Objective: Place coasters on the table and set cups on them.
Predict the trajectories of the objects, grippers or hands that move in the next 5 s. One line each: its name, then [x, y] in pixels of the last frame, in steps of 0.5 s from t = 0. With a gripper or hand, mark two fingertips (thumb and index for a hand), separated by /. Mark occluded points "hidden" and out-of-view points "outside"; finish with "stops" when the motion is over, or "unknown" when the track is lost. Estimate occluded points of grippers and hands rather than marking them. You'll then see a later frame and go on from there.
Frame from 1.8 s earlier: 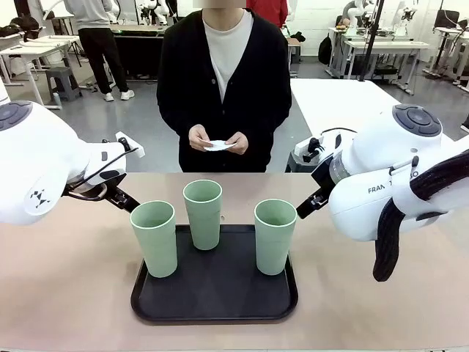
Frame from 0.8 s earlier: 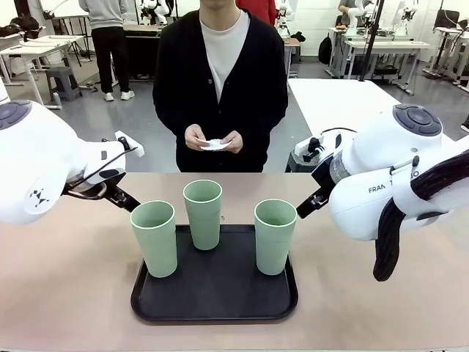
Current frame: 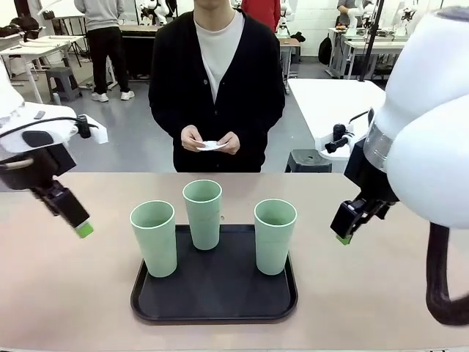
white paper coaster: [210, 145] [210, 145] [210, 145] [210, 144] [210, 145] [192, 155] [149, 177] [105, 199] [88, 208] stops
white paper coaster: [213, 146] [213, 146] [213, 146] [212, 145] [213, 146] [216, 147] [219, 146] [223, 146] [218, 146] [208, 147] [205, 147]
white paper coaster: [213, 147] [213, 146] [213, 146] [212, 146] [213, 147] [216, 147] [219, 147] [223, 147] [218, 147] [208, 148] [205, 148]
hand on the left: [202, 142]/[204, 146] [202, 142]/[205, 146] [202, 141]/[206, 145] [202, 141]/[205, 145] [202, 142]/[205, 146] [185, 152]/[185, 155] [142, 174]/[138, 174] [100, 196]/[91, 192] [137, 177]/[127, 170] [196, 153]/[196, 148] [197, 149]/[200, 153]
hand on the right: [218, 144]/[218, 150] [218, 143]/[218, 149] [218, 143]/[219, 149] [218, 142]/[219, 149] [218, 143]/[220, 148] [221, 143]/[222, 149] [224, 143]/[225, 149] [228, 143]/[229, 149] [224, 143]/[224, 149] [214, 144]/[214, 150] [210, 145]/[210, 151]
robot's left gripper: [89, 234]/[66, 213] [98, 225]/[76, 210] [36, 166]/[48, 184] outside/[1, 218] outside outside outside outside outside outside [20, 200]/[17, 214]
robot's right gripper: [376, 216]/[342, 239] [363, 206]/[330, 223] [401, 166]/[395, 153] [452, 238]/[463, 214] [457, 252]/[467, 230] [462, 240]/outside stops

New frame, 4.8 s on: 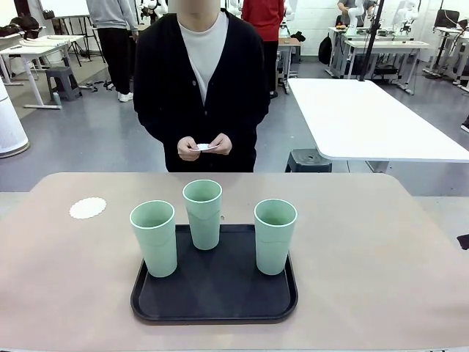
white paper coaster: [205, 147] [206, 147] [210, 147] [215, 147] stops
white paper coaster: [205, 148] [206, 148] [210, 147] [215, 147] stops
hand on the left: [196, 149]/[199, 153] [198, 148]/[200, 153] [202, 147]/[204, 152] [207, 146]/[209, 152] stops
hand on the right: [210, 145]/[210, 151] [210, 145]/[210, 150] [215, 145]/[215, 151] [220, 145]/[220, 151] [224, 145]/[224, 151] stops
robot's left gripper: outside [62, 195]/[53, 188] [80, 220]/[78, 196] [81, 224]/[81, 198] [76, 211]/[87, 184] [89, 204]/[111, 177] [106, 222]/[125, 200] [103, 229]/[126, 206] [104, 229]/[126, 207] [102, 221]/[127, 198] [111, 227]/[134, 203]

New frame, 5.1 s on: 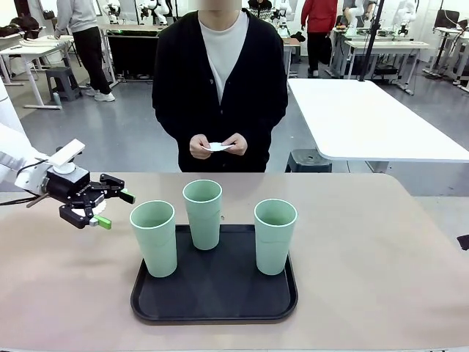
light green cup: [155, 239] [155, 239] [155, 239] [155, 239] [155, 239] [155, 239] [154, 239] [150, 236] [127, 204] [82, 141] [68, 132]
robot's left gripper: [113, 227]/[136, 203] [119, 235]/[144, 211] [127, 241]/[153, 218] [136, 246]/[163, 223] [141, 252]/[169, 230] [144, 260]/[173, 238] [155, 262]/[173, 249] [155, 263]/[171, 252] [123, 227]/[152, 205] [86, 167]/[108, 143] [74, 160]/[95, 140]

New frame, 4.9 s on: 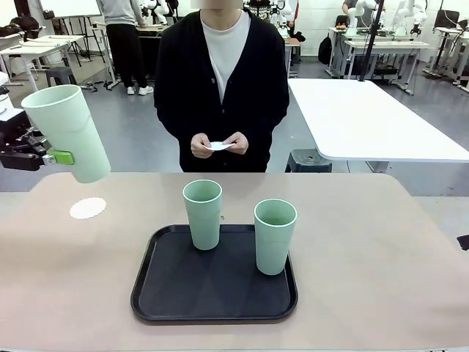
light green cup: [68, 132] [69, 133] [54, 127] [45, 133] [53, 147] [62, 160] [70, 172] [73, 178] [75, 181] [75, 183] [75, 186]
robot's left gripper: [76, 160]/[96, 140] [76, 161]/[97, 141] [58, 150]/[75, 134] [51, 154]/[63, 140] [60, 166]/[70, 153] [73, 185]/[82, 171] [75, 191]/[84, 177] [78, 195]/[87, 181] [80, 198]/[88, 183] [80, 200]/[89, 186] [79, 203]/[88, 188]

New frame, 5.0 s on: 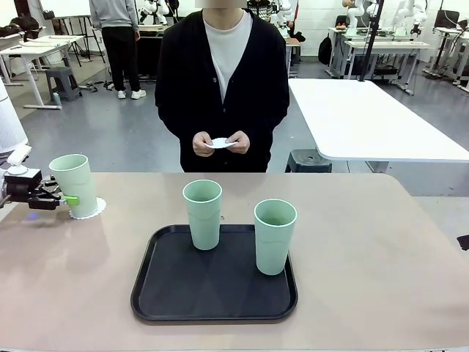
robot's left gripper: [79, 203]/[88, 188] [75, 207]/[87, 190] [67, 208]/[79, 190] [64, 208]/[75, 190] [50, 208]/[58, 189] [13, 206]/[26, 180] [9, 199]/[9, 173] [3, 206]/[5, 185] outside/[1, 184] [2, 204]/[2, 184] outside

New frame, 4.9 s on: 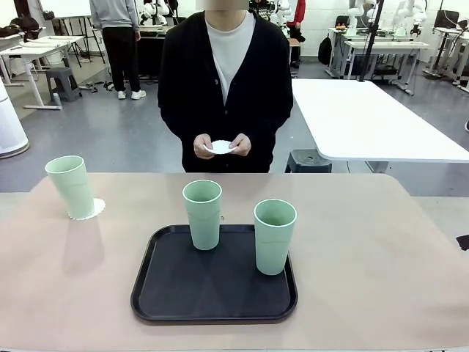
white paper coaster: [221, 147] [220, 147] [219, 147] [226, 148] [282, 171] [336, 197] [348, 204] stops
white paper coaster: [220, 147] [219, 147] [218, 147] [219, 149] [218, 148] [214, 148] [211, 148] [210, 145] [198, 144] stops
hand on the left: [212, 148]/[214, 154] [211, 148]/[213, 154] [210, 149]/[213, 154] [211, 149]/[214, 155] [211, 147]/[215, 153] [208, 146]/[212, 152] [205, 145]/[210, 151] [203, 143]/[208, 149] [191, 143]/[196, 149] stops
hand on the right: [230, 147]/[231, 152] [229, 147]/[230, 152] [229, 147]/[230, 152] [235, 148]/[235, 154] [288, 166]/[291, 172] [338, 194]/[349, 191] [339, 192]/[352, 189] [240, 151]/[240, 158] [209, 147]/[206, 152] stops
robot's right gripper: [461, 244]/outside [461, 244]/outside [461, 244]/outside [461, 244]/outside [461, 244]/outside [461, 244]/outside [461, 244]/outside [461, 244]/outside [456, 235]/[465, 215] [393, 186]/[389, 182] [362, 197]/[369, 216]

